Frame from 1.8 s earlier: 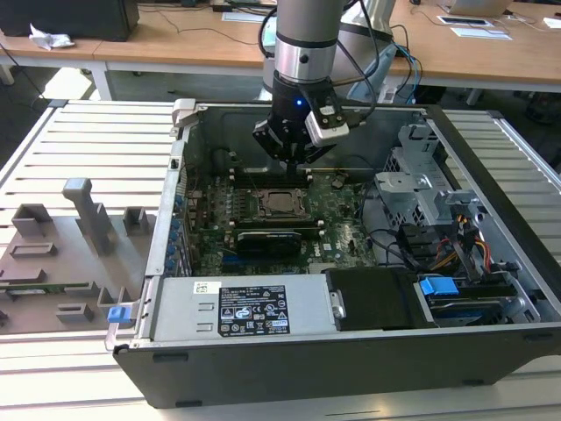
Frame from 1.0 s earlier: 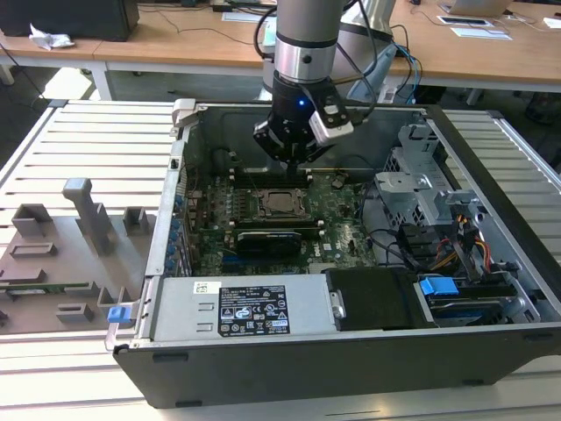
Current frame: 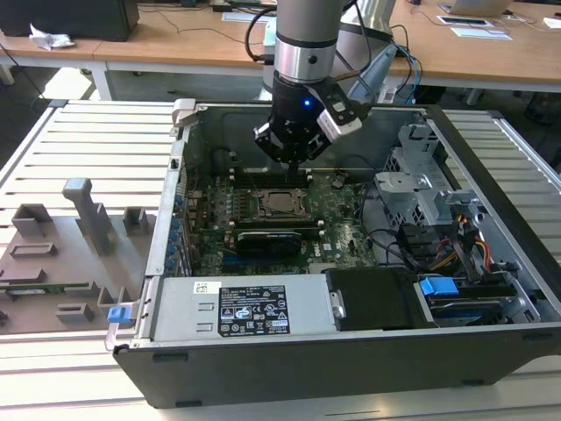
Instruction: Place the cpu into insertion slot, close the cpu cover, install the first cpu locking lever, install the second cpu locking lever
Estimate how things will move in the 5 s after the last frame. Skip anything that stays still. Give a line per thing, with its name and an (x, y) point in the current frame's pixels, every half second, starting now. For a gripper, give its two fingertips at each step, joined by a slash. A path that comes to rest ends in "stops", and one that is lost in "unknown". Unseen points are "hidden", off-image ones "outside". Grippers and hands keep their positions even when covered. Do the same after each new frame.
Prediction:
gripper: (291, 180)/(291, 180) (291, 180)/(291, 180) (287, 180)/(286, 180) (280, 180)/(280, 180) (272, 180)/(272, 180) (263, 180)/(263, 180) (254, 180)/(254, 180) (246, 178)/(246, 178) (240, 176)/(240, 176) (237, 171)/(236, 171) (237, 168)/(236, 168)

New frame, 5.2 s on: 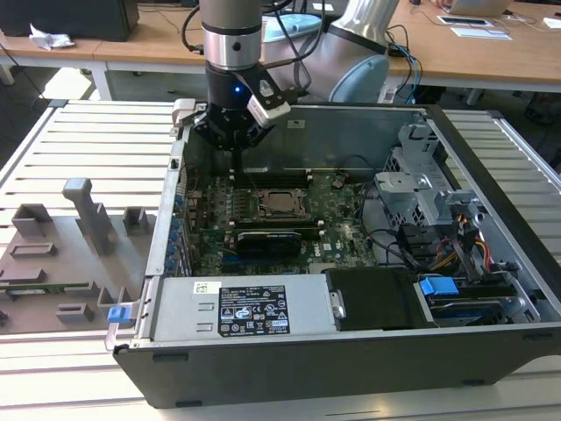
metal CPU locking lever: (250, 177) (257, 178) (263, 179) (270, 180) (277, 182) stops
gripper: (238, 168)/(238, 168) (244, 168)/(244, 168) (251, 168)/(251, 168) (257, 167)/(257, 167) (263, 167)/(262, 167) (263, 168)/(262, 168) (263, 166)/(262, 166) (263, 169)/(262, 169) (263, 170)/(262, 170) (263, 172)/(262, 172) (263, 174)/(262, 174)

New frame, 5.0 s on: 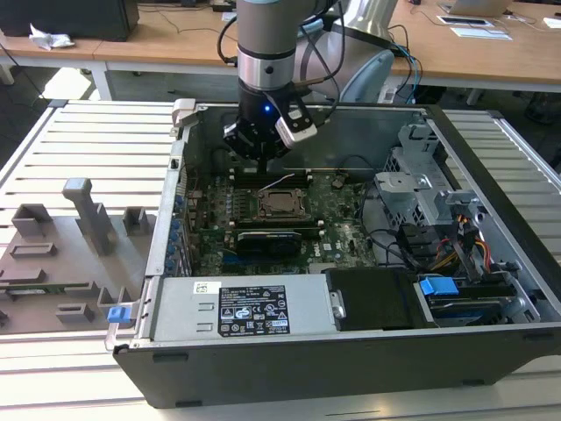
gripper: (263, 174)/(262, 174) (262, 177)/(262, 177) (263, 179)/(263, 179) (265, 180)/(265, 180) (269, 180)/(269, 180) (274, 181)/(274, 181) (280, 181)/(279, 181) (285, 183)/(285, 183) (287, 186)/(286, 186) stops

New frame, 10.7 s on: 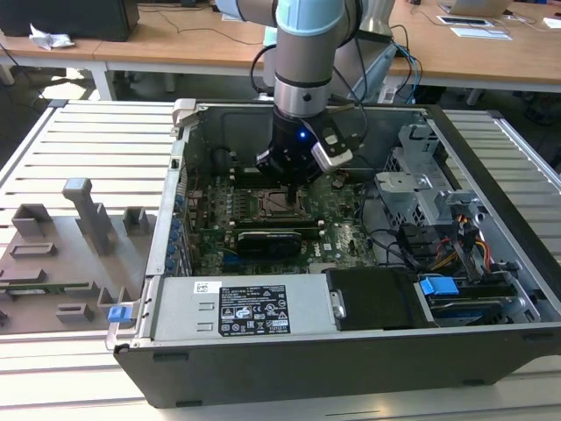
gripper: (291, 201)/(291, 201) (292, 206)/(292, 206) (293, 202)/(292, 202) (293, 198)/(293, 198) (294, 191)/(294, 191) (295, 182)/(295, 182) (296, 177)/(296, 177) stops

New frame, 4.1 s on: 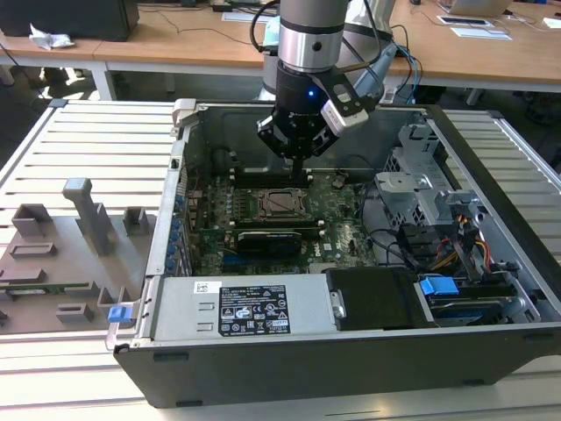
gripper: (296, 177)/(296, 177) (297, 177)/(296, 177) (299, 179)/(299, 179) (300, 185)/(300, 185) (301, 190)/(301, 190) (302, 195)/(302, 195) (302, 201)/(302, 201) (302, 204)/(302, 204) (302, 209)/(302, 209) (300, 206)/(300, 206) (299, 197)/(299, 197)

